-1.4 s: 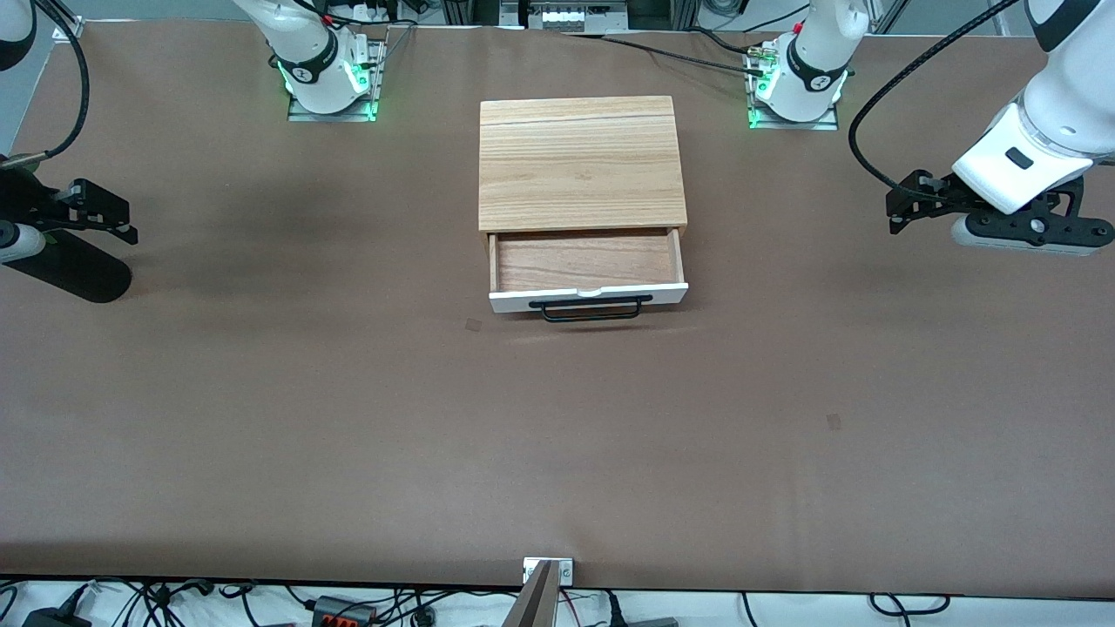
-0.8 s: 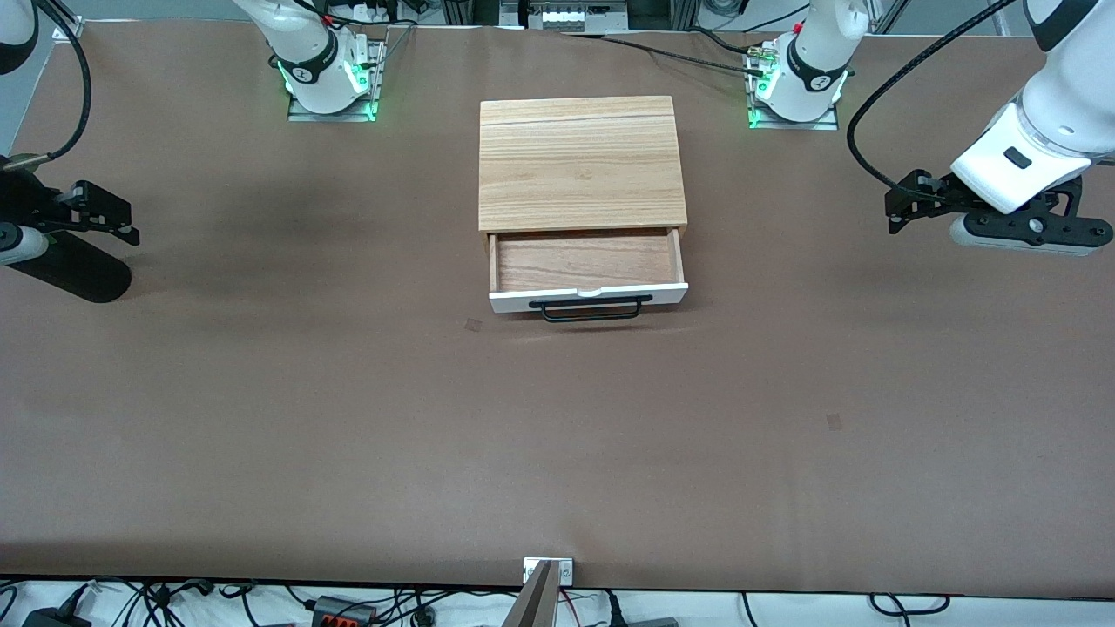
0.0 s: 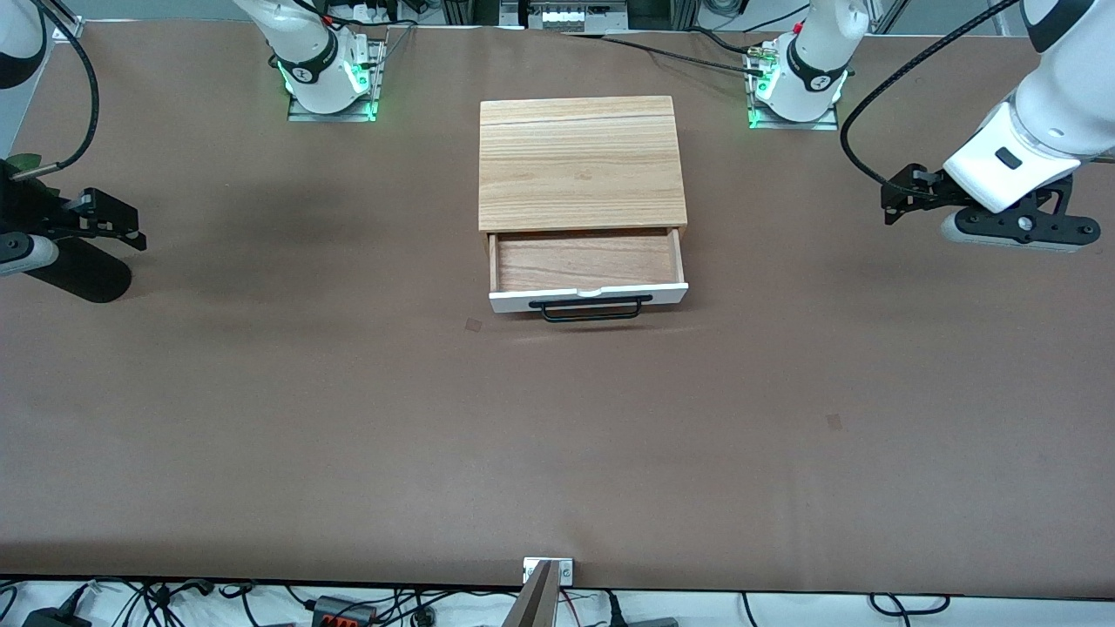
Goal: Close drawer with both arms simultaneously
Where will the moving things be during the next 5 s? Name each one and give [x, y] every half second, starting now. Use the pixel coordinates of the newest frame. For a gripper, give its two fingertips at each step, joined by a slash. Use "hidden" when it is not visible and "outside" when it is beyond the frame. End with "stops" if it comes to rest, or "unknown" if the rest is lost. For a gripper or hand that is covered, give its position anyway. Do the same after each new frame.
white-fronted wooden drawer: [585, 242] [585, 242] [585, 242] [585, 242] [585, 242] [585, 242] [585, 241] [584, 239] [583, 233] [582, 217] [582, 201]
robot's left gripper: [888, 219]/[961, 225] [875, 218]/[946, 226] [853, 219]/[920, 229] [801, 272]/[857, 283] [736, 338]/[784, 345] [693, 369]/[737, 375] [667, 362]/[707, 366] [635, 332]/[673, 336] [632, 317]/[670, 320] [631, 274]/[669, 280] [633, 258]/[670, 265]
robot's right gripper: [72, 263]/[141, 245] [96, 273]/[163, 253] [148, 303]/[208, 281] [233, 335]/[277, 315] [336, 365]/[376, 344] [434, 367]/[473, 353] [462, 355]/[500, 342] [462, 323]/[498, 311] [463, 305]/[497, 293] [467, 292]/[501, 280] [479, 278]/[513, 266]

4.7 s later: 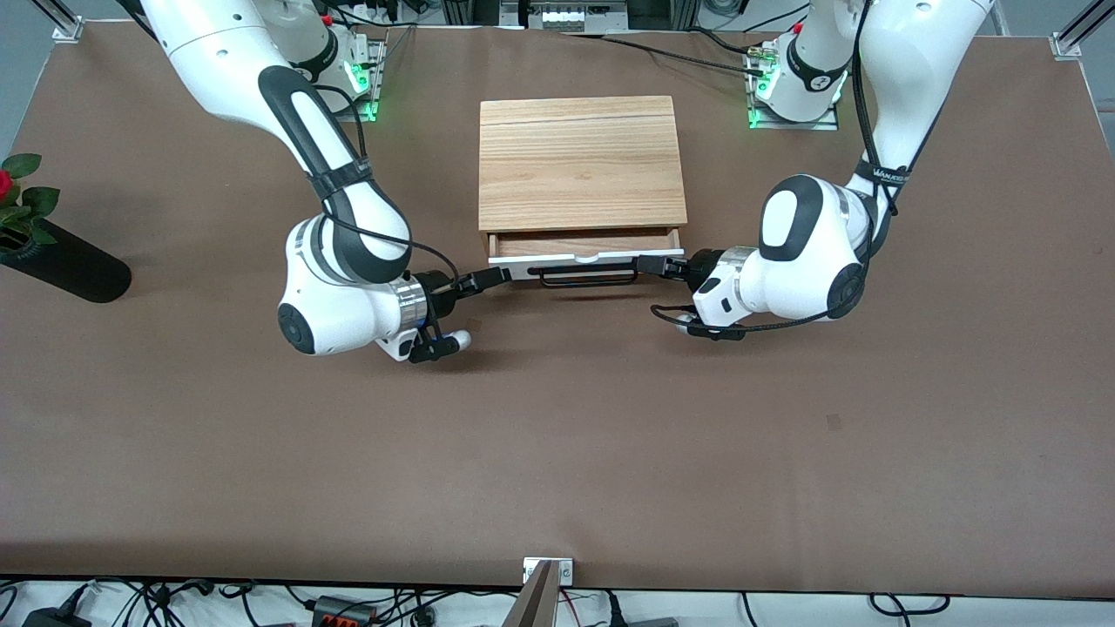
white-fronted wooden drawer: [582, 209] [582, 193] [581, 187] stops
robot's left gripper: [633, 264]/[671, 271] [632, 251]/[669, 258] [631, 243]/[667, 250] [630, 241]/[667, 248] [683, 259]/[726, 275] [797, 287]/[857, 306] [893, 271]/[967, 280] [898, 246]/[969, 254] stops
robot's right gripper: [472, 287]/[506, 275] [482, 270]/[516, 258] [482, 258]/[515, 245] [478, 264]/[511, 251] [444, 304]/[478, 289] [322, 363]/[367, 345] [190, 364]/[250, 350] [73, 309]/[146, 301] [82, 271]/[155, 263] [90, 250]/[161, 242] [81, 243]/[154, 236]

